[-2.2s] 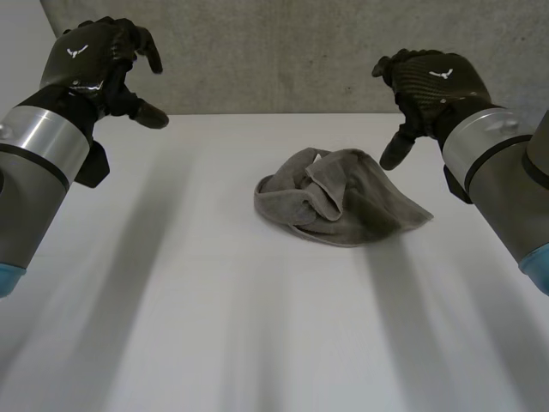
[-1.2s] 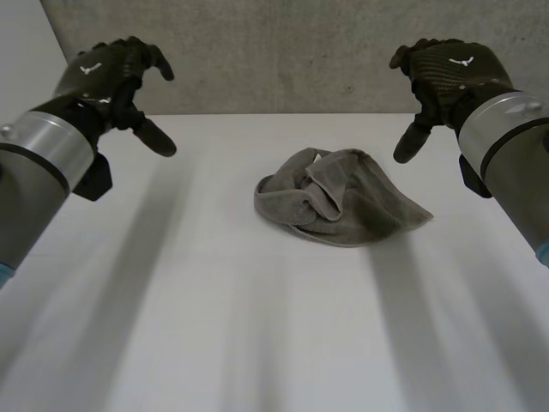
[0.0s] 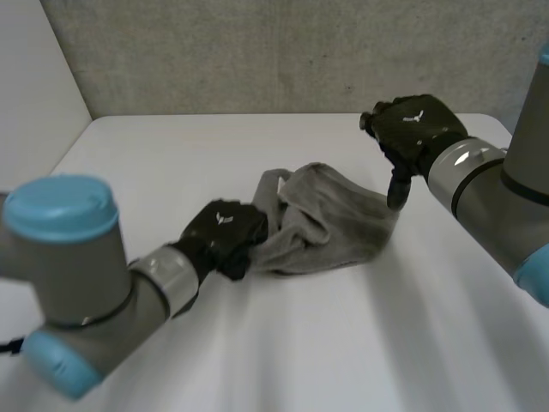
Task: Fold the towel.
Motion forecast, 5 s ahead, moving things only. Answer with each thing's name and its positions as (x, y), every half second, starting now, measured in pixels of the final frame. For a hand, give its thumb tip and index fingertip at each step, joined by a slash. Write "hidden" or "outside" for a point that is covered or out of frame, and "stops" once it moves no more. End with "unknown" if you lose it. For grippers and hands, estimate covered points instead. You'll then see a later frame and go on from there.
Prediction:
gray towel: (319, 223) (310, 230) (314, 235) (338, 246) (351, 233) (333, 207) (280, 129) (270, 99) (280, 209) (278, 218) (278, 217)
left robot hand: (252, 261)/(264, 237) (260, 273)/(278, 241) (263, 272)/(282, 229) (270, 268)/(285, 231) (260, 241)/(270, 214) (213, 152)/(223, 129) (168, 89)/(180, 62) outside (178, 231)/(185, 210) (188, 251)/(194, 223) (202, 246)/(205, 220)
right robot hand: (394, 207)/(364, 129) (325, 278)/(282, 227) (325, 260)/(300, 222) (395, 260)/(367, 229) (400, 217)/(379, 186) (405, 142)/(384, 110) (396, 96)/(374, 62) outside (365, 250)/(337, 225) (367, 264)/(337, 239) (367, 264)/(339, 239)

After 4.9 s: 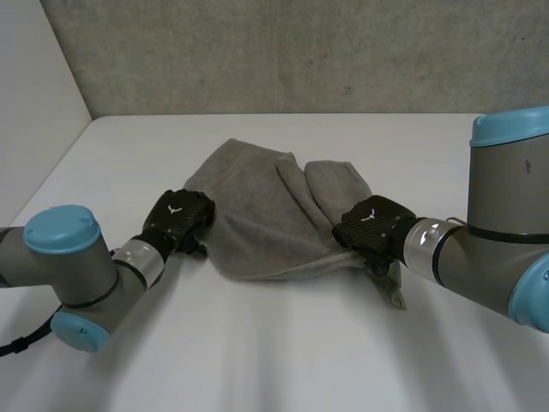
gray towel: (278, 218) (278, 211) (272, 204) (265, 197) (257, 170) (254, 133) (260, 154) (268, 190) (271, 198) (274, 208) (274, 210)
left robot hand: (206, 252)/(209, 223) (185, 220)/(186, 206) (160, 198)/(160, 184) (134, 177)/(135, 162) (87, 95)/(92, 74) (98, 44)/(101, 24) (119, 116)/(126, 95) (140, 217)/(151, 193) (138, 242)/(149, 218) (123, 233)/(133, 211) (118, 228)/(126, 208)
right robot hand: (367, 264)/(337, 239) (367, 264)/(345, 240) (378, 241)/(359, 218) (388, 218)/(374, 195) (421, 115)/(402, 96) (404, 50)/(390, 25) (397, 123)/(381, 100) (396, 228)/(375, 207) (413, 242)/(394, 220) (418, 276)/(400, 253) (414, 284)/(399, 262)

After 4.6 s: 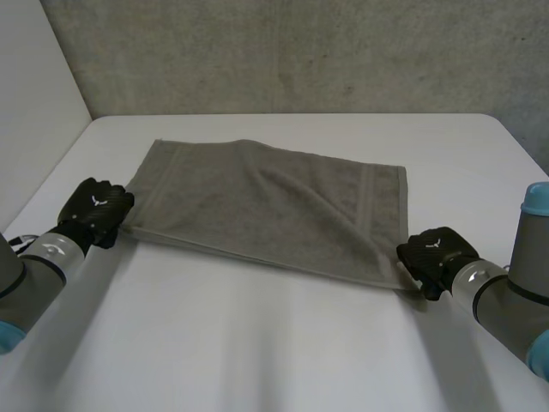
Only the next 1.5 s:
left robot hand: (120, 232)/(130, 209) (117, 227)/(125, 207) (114, 223)/(120, 205) (112, 218)/(116, 203)
right robot hand: (419, 283)/(401, 259) (413, 284)/(399, 262) (407, 286)/(396, 265) (401, 287)/(394, 268)

